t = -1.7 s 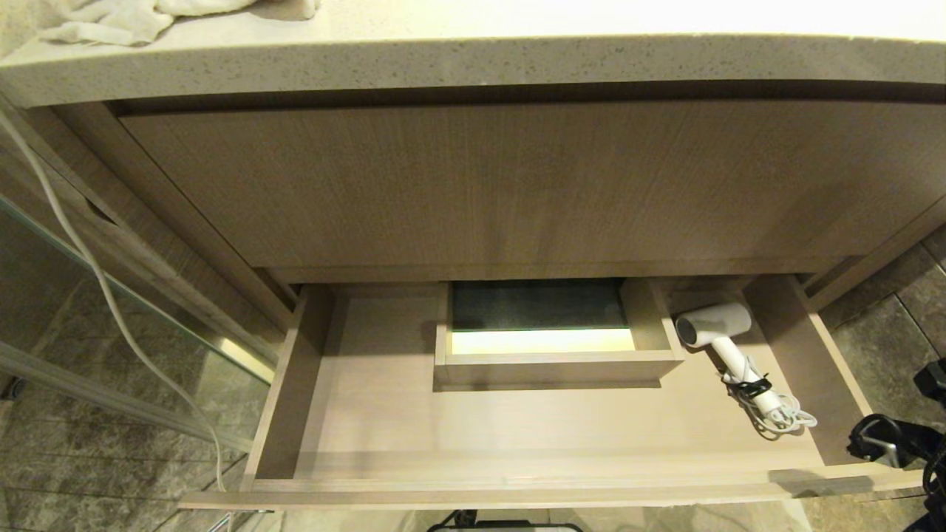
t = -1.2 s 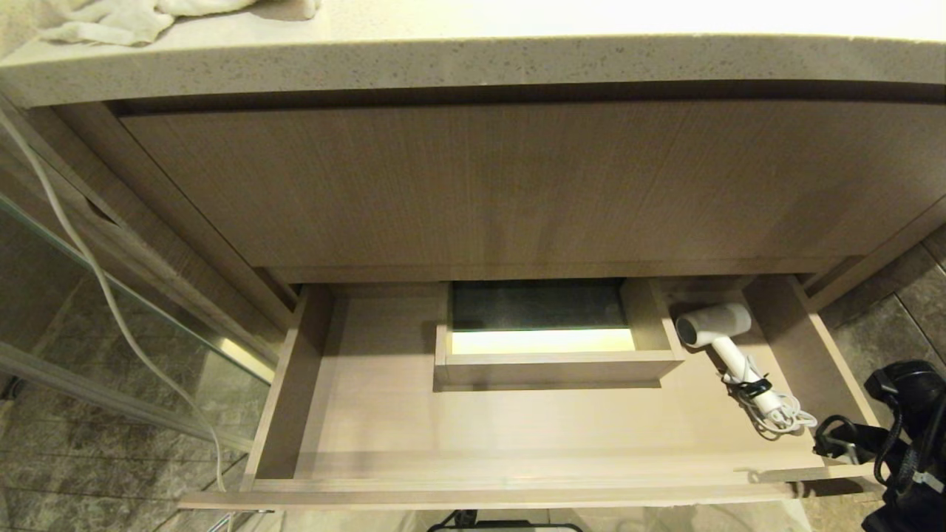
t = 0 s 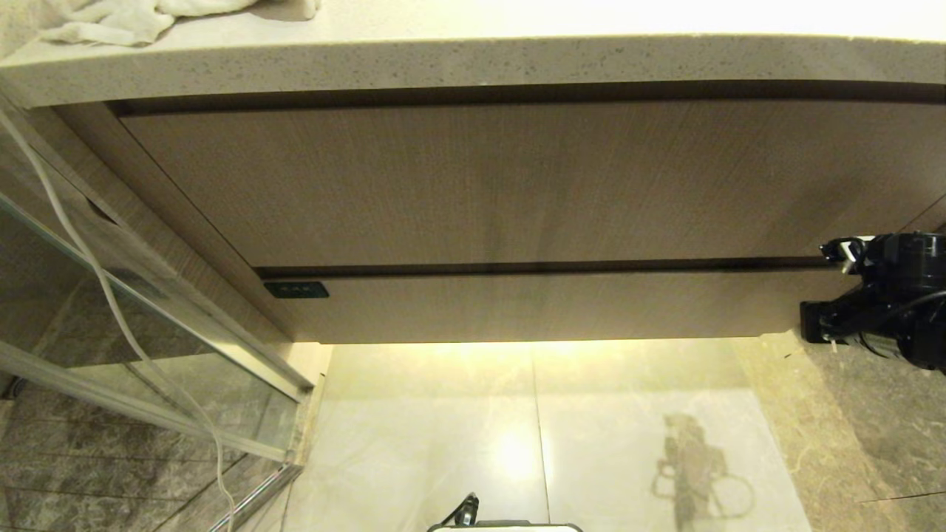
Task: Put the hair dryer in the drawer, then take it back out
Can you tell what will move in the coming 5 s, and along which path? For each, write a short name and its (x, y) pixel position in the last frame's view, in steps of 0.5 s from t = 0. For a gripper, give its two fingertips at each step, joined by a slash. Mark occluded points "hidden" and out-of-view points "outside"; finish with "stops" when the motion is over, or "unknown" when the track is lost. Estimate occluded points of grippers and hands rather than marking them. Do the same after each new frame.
robot's right gripper: (810, 309)/(812, 309) (866, 361)/(868, 361) (924, 500)/(927, 499) outside outside outside outside (855, 361)/(857, 361) (679, 348)/(703, 319) (658, 336)/(674, 280) (633, 349)/(648, 288)

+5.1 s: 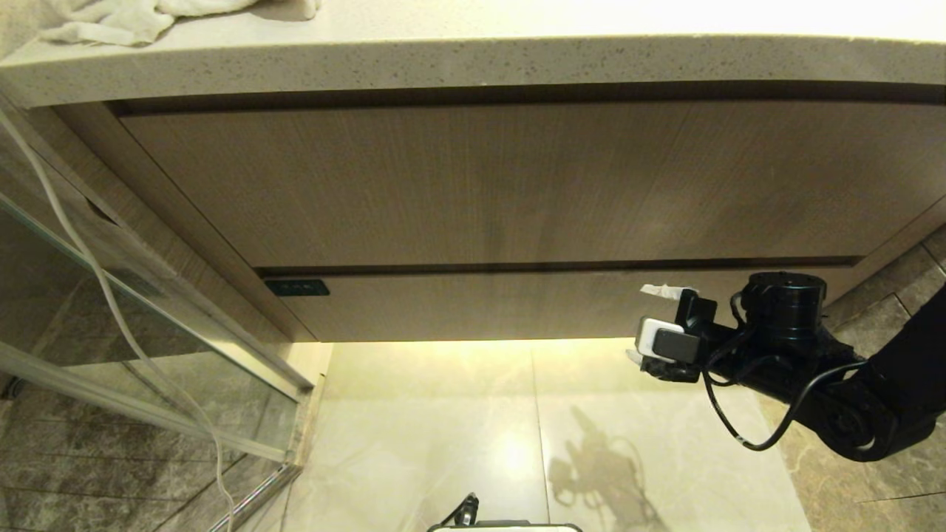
robot's right gripper: (629, 351)/(643, 289) (616, 339)/(631, 277) (609, 332)/(626, 272) (608, 324)/(626, 266) (611, 319)/(630, 263) (610, 318)/(628, 264) (611, 321)/(628, 267) (619, 335)/(634, 280) (627, 340)/(643, 283) (634, 351)/(648, 293) (633, 324)/(650, 264)

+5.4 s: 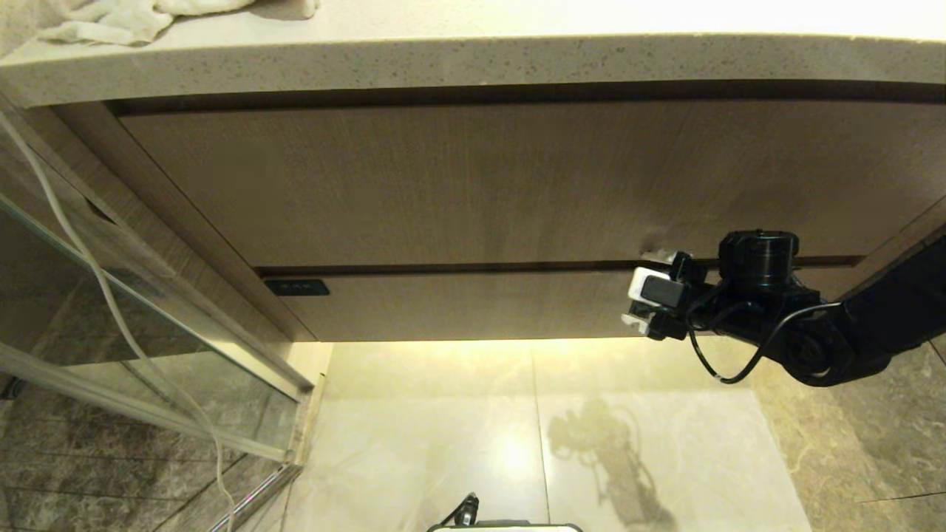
wooden drawer: (553, 303) (553, 303) (553, 303) (553, 306) (553, 322) (553, 334) (554, 338) (555, 344) (557, 353) (558, 365) (558, 378)
white hair dryer: hidden hidden hidden hidden hidden hidden (704, 280) (706, 285) (710, 298) (717, 313) (723, 326)
robot's right gripper: (623, 316)/(642, 255) (613, 329)/(628, 269) (603, 317)/(620, 261) (609, 335)/(623, 280) (635, 368)/(646, 310) (648, 375)/(659, 314) (752, 459)/(747, 371) (798, 379)/(822, 337) (845, 354)/(847, 354) (803, 354)/(805, 353) (785, 349)/(827, 347)

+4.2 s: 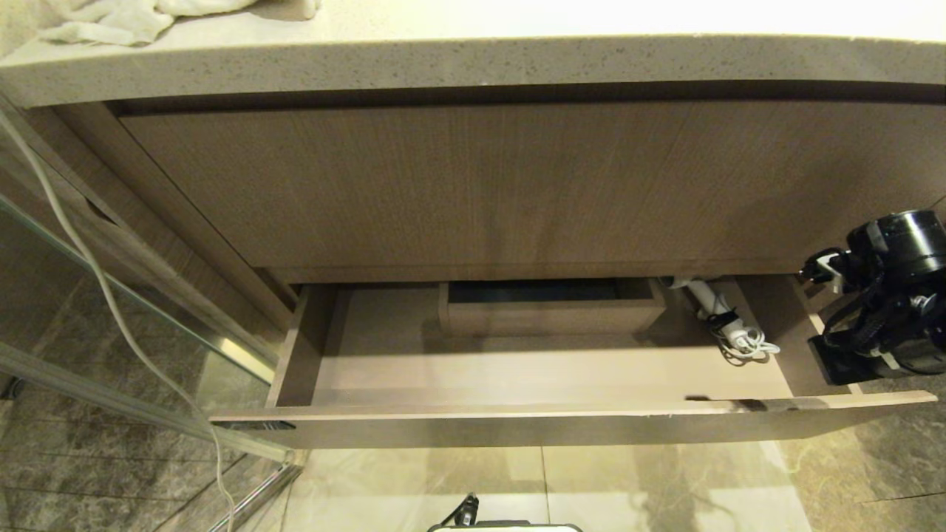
wooden drawer: (557, 358) (558, 370) (558, 383) (559, 393) stops
white hair dryer: (712, 304) (719, 318) (726, 332) (732, 343) (732, 343) (732, 343) (735, 341) (740, 337) (764, 332) (793, 329) (843, 309)
robot's right gripper: (831, 353)/(833, 353) (790, 351)/(804, 349) (778, 349)/(829, 347) (732, 336)/(786, 335) (720, 343)/(774, 342) (704, 342)/(753, 343) (706, 346)/(746, 347) (722, 342)/(743, 341) (738, 336)/(760, 335) (762, 333)/(786, 329) (808, 332)/(837, 326)

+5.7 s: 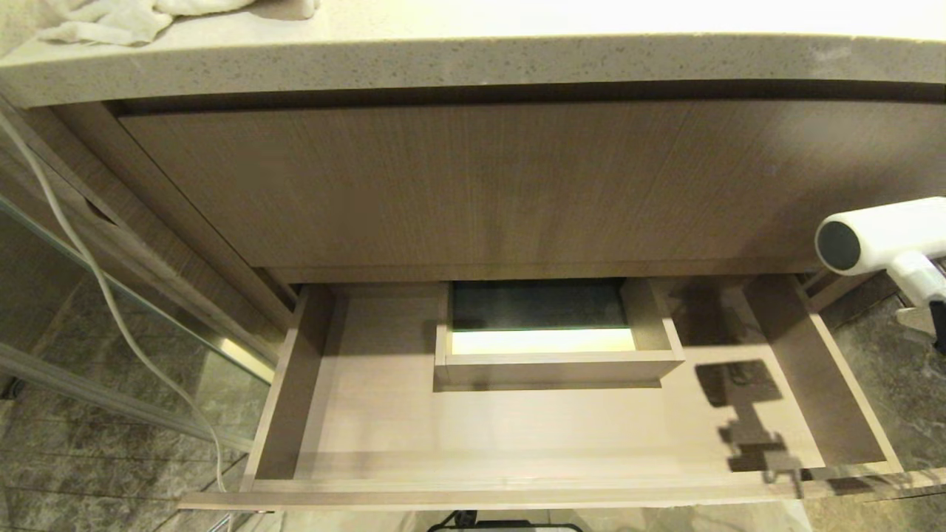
wooden drawer: (559, 393) (559, 397) (557, 405) (553, 415) (551, 432) (555, 460) (558, 479) (559, 483) (560, 488) (560, 488) (557, 471)
white hair dryer: (916, 278) (943, 208) hidden hidden hidden hidden (914, 119) (886, 159) (857, 198) (857, 198) (840, 184)
robot's right gripper: (893, 309)/(933, 300) outside outside outside outside outside (922, 172)/outside (870, 210)/(900, 192) (848, 227)/(898, 199) (913, 208)/outside outside

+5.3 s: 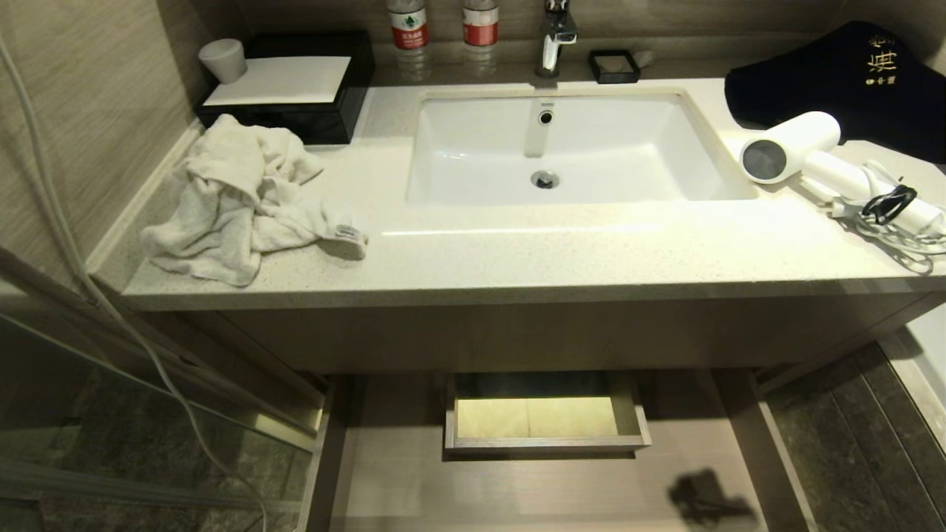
wooden drawer: (556, 461) (551, 432) (553, 415) (556, 404) (559, 393) (564, 389) (570, 387) (576, 384) (575, 386) (572, 373) (562, 328)
white hair dryer: (831, 176) (808, 141) (825, 100) hidden hidden hidden hidden hidden hidden hidden hidden
robot's right gripper: outside outside outside outside outside outside (940, 444)/(942, 444) (944, 477)/outside outside (927, 488)/(929, 487) (884, 284)/(886, 284)

